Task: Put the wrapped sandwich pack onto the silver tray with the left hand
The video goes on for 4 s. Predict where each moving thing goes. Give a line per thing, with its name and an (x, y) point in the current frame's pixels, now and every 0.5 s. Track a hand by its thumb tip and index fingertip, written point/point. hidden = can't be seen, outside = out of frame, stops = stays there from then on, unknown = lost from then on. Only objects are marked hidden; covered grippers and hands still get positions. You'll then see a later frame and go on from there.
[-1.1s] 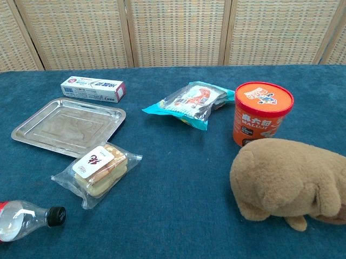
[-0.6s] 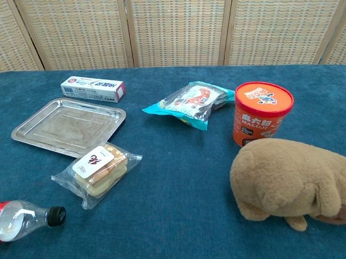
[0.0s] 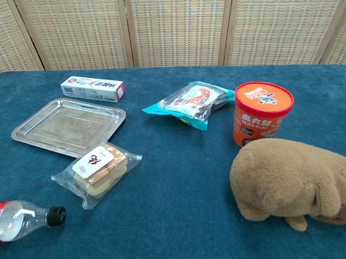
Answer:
wrapped sandwich pack: (98, 172) (98, 172) (98, 172) (99, 170) (101, 158) (81, 131) (44, 101) (49, 98) (54, 121)
left robot hand: outside (25, 172)/(66, 105) (65, 185)/(104, 125) (82, 184)/(116, 133) (87, 167)/(114, 135) (64, 142)/(92, 107) (29, 110)/(54, 78) (33, 102)/(54, 69) (16, 106)/(41, 56)

